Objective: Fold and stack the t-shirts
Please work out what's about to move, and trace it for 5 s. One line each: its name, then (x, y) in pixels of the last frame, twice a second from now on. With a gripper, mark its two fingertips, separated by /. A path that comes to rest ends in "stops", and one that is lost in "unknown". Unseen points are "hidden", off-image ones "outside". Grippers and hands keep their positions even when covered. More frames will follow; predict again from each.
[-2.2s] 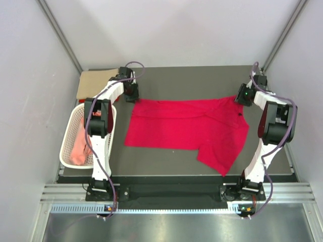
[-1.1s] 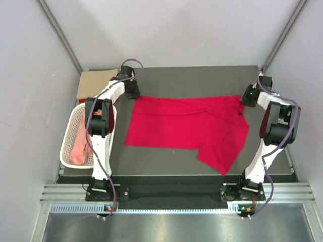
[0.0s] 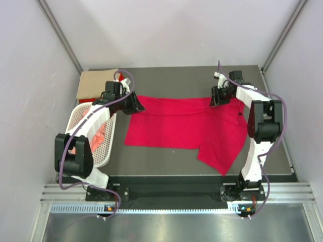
robot's left gripper: (142, 111)/(145, 110) (142, 110)/(146, 109) (143, 110)/(146, 109) (144, 110)/(147, 109) (144, 110)/(148, 109) (147, 112)/(151, 110) (156, 100)/(159, 99) (152, 100)/(155, 98) (150, 98)/(153, 97) (150, 96)/(154, 93) (190, 107)/(194, 106)
robot's right gripper: (210, 106)/(215, 105) (210, 107)/(215, 106) (210, 107)/(215, 105) (210, 107)/(213, 106) (210, 112)/(210, 112) (210, 121)/(215, 121) (231, 100)/(236, 102) (237, 99)/(240, 101) (241, 99)/(241, 99) (244, 97)/(248, 100) (244, 120)/(247, 123)

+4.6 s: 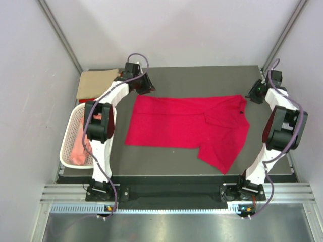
robot's left gripper: (151, 92)/(156, 90) (193, 112)/(197, 112) (197, 118)/(201, 117) (201, 117)/(205, 116) (204, 120)/(207, 119) (206, 120)/(209, 119) (208, 121)/(208, 121) (209, 119)/(209, 119) (207, 120)/(207, 120) (206, 122)/(206, 122) (203, 123)/(206, 122)
robot's right gripper: (247, 97)/(251, 100) (242, 125)/(245, 127) (239, 122)/(242, 124) (238, 125)/(241, 127) (237, 126)/(239, 127) (237, 126)/(239, 128) (238, 126)/(238, 126) (238, 126)/(238, 126) (241, 125)/(241, 125) (241, 131)/(241, 132) (237, 128)/(240, 130)

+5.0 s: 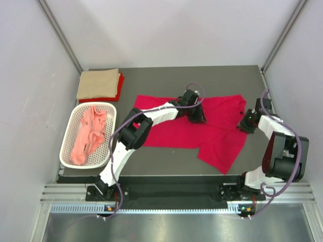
robot's left gripper: (204, 123)/(206, 122) (197, 117)/(200, 116) (162, 102)/(165, 101) (156, 104)/(159, 102) (152, 102)/(156, 101) (149, 102)/(153, 100) (146, 99)/(150, 98) (144, 97)/(148, 95) (139, 109)/(143, 107) (138, 116)/(143, 115) (139, 117)/(143, 116)
robot's right gripper: (237, 128)/(240, 130) (235, 129)/(237, 131) (239, 128)/(239, 128) (238, 118)/(243, 121) (240, 95)/(242, 97) (239, 98)/(240, 98) (243, 99)/(243, 99) (246, 96)/(250, 101) (242, 135)/(248, 140) (228, 167)/(231, 170) (224, 167)/(227, 170)

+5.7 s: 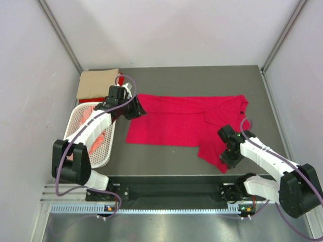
crimson t-shirt: (194, 124) (194, 124) (196, 123) (199, 120) (200, 117) stops
robot's left gripper: (141, 116)/(146, 114) (146, 112)/(151, 110) (151, 104)/(156, 101) (150, 95)/(155, 93) (147, 92)/(152, 90) (144, 108)/(150, 106) (144, 111)/(150, 110) (137, 120)/(143, 118) (132, 138)/(138, 135) (131, 141)/(136, 137) (133, 139)/(135, 137)
robot's right gripper: (225, 164)/(228, 167) (228, 126)/(231, 129) (231, 112)/(233, 114) (233, 99)/(234, 101) (236, 102)/(240, 106) (235, 151)/(239, 156) (235, 157)/(238, 161) (238, 154)/(238, 154) (236, 137)/(236, 137) (236, 135)/(236, 135) (239, 135)/(239, 135)

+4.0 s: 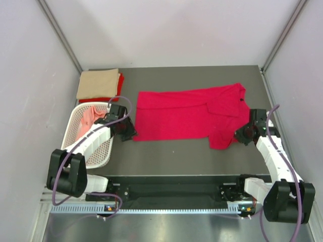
crimson t-shirt: (198, 115) (198, 115) (198, 115) (198, 114) (197, 110) (196, 107) stops
robot's left gripper: (132, 138)/(138, 135) (131, 140)/(136, 137) (134, 139)/(135, 138) (135, 136)/(135, 136) (137, 118)/(137, 118) (135, 112)/(135, 112) (134, 113)/(134, 113) (135, 111)/(135, 111) (135, 110)/(136, 109) (141, 107)/(145, 105) (140, 115)/(144, 114)
robot's right gripper: (236, 137)/(236, 137) (236, 135)/(236, 135) (240, 134)/(240, 134) (244, 131)/(244, 131) (248, 118)/(248, 118) (248, 106)/(248, 106) (247, 103)/(247, 103) (247, 102)/(247, 102) (247, 102)/(247, 102) (246, 103)/(246, 103) (246, 100)/(246, 100)

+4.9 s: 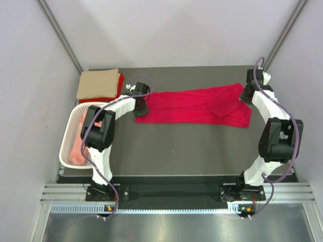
robot's right gripper: (246, 101)/(246, 101) (245, 100)/(245, 100) (240, 99)/(240, 99) (237, 96)/(237, 96) (230, 95)/(236, 97) (220, 113)/(226, 117) (219, 111)/(223, 116) (221, 114)/(221, 114) (220, 102)/(220, 102) (219, 96)/(219, 96) (215, 94)/(218, 95)

